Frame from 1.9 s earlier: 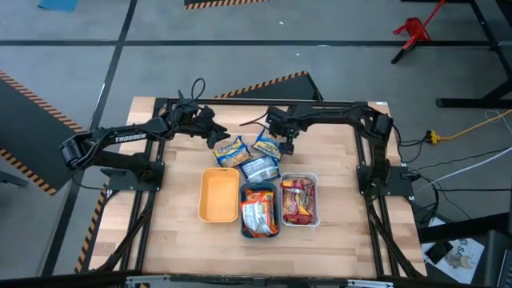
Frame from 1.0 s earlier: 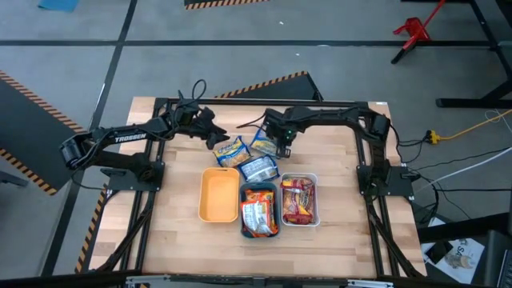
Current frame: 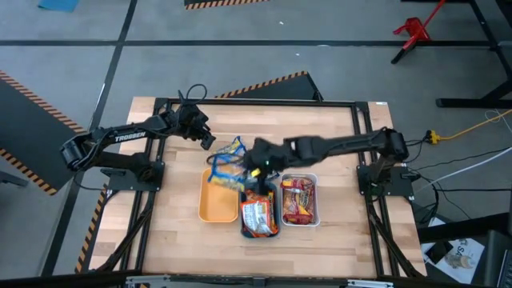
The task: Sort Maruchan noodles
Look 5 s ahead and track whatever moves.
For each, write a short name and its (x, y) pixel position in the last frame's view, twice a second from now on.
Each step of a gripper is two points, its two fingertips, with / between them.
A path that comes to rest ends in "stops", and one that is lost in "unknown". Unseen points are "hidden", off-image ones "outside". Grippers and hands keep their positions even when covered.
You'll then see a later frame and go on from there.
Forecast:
blue and yellow noodle packet: (228, 172) (219, 184) (218, 186) (219, 189) (221, 192) stops
robot's left gripper: (210, 133)/(215, 138) (210, 133)/(215, 138) (210, 133)/(215, 138) (210, 133)/(216, 138) (211, 135)/(217, 139) (207, 140)/(213, 144) (216, 148)/(220, 152) (220, 149)/(224, 152) (220, 148)/(224, 151) (220, 148)/(224, 151) (220, 143)/(223, 146)
robot's right gripper: (244, 171)/(244, 171) (231, 187)/(231, 187) (229, 193)/(229, 192) (228, 212)/(232, 204) (247, 182)/(250, 171) (250, 160)/(254, 148) (249, 162)/(252, 150) (245, 158)/(248, 147) (249, 161)/(251, 154) (250, 156)/(250, 155) (245, 145)/(245, 145)

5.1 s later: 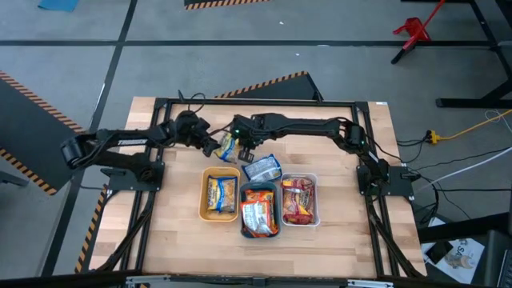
blue and yellow noodle packet: (230, 148) (226, 151) (222, 170) (220, 188) (220, 192) stops
blue and white noodle packet: (262, 169) (262, 169) (262, 169) (262, 169) (262, 169) (262, 169) (262, 169) (262, 169) (258, 169) (253, 167) (251, 163)
robot's left gripper: (219, 142)/(222, 145) (214, 143)/(216, 146) (208, 175)/(210, 177) (203, 187)/(206, 191) (202, 191)/(205, 194) (202, 191)/(205, 195) (201, 169)/(202, 174) (200, 155)/(201, 161) (200, 146)/(202, 152) (199, 140)/(202, 145) (205, 140)/(209, 144)
robot's right gripper: (244, 144)/(244, 144) (237, 142)/(237, 142) (233, 168)/(233, 168) (229, 183)/(229, 183) (230, 187)/(230, 187) (232, 187)/(234, 177) (260, 161)/(261, 149) (277, 159)/(279, 149) (271, 172)/(274, 163) (265, 162)/(266, 160) (259, 152)/(259, 152)

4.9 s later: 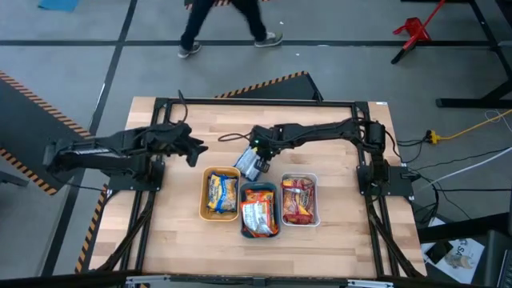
blue and white noodle packet: (251, 163) (251, 163) (251, 162) (250, 161) (248, 160) (246, 159) (244, 158) (239, 154) (230, 160) (222, 186) (218, 198)
robot's left gripper: (203, 142)/(207, 147) (214, 134)/(218, 138) (230, 144)/(233, 147) (233, 154)/(235, 157) (234, 156)/(237, 158) (236, 156)/(238, 158) (236, 155)/(238, 157) (235, 147)/(235, 148) (227, 152)/(227, 154) (225, 174)/(224, 177) (223, 176)/(224, 180)
robot's right gripper: (261, 154)/(261, 154) (258, 154)/(258, 153) (271, 163)/(276, 151) (260, 165)/(265, 153) (255, 163)/(258, 155) (253, 156)/(253, 156) (245, 149)/(245, 149) (238, 143)/(238, 143) (228, 148)/(228, 148) (223, 177)/(223, 177) (222, 190)/(222, 190)

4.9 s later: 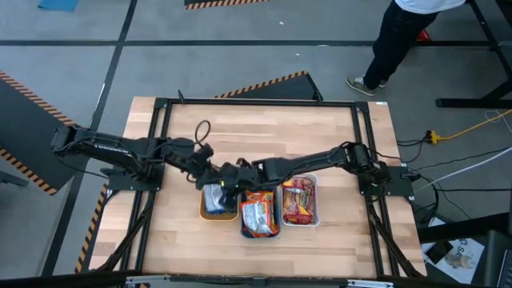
robot's left gripper: (223, 177)/(224, 181) (223, 176)/(224, 180) (218, 163)/(218, 166) (170, 125)/(166, 133) (175, 134)/(174, 141) (199, 153)/(198, 159) (201, 157)/(199, 163) stops
robot's right gripper: (222, 187)/(222, 187) (229, 194)/(231, 189) (242, 186)/(244, 175) (288, 155)/(288, 142) (322, 152)/(321, 140) (314, 164)/(314, 154) (332, 150)/(333, 141) (319, 161)/(320, 152) stops

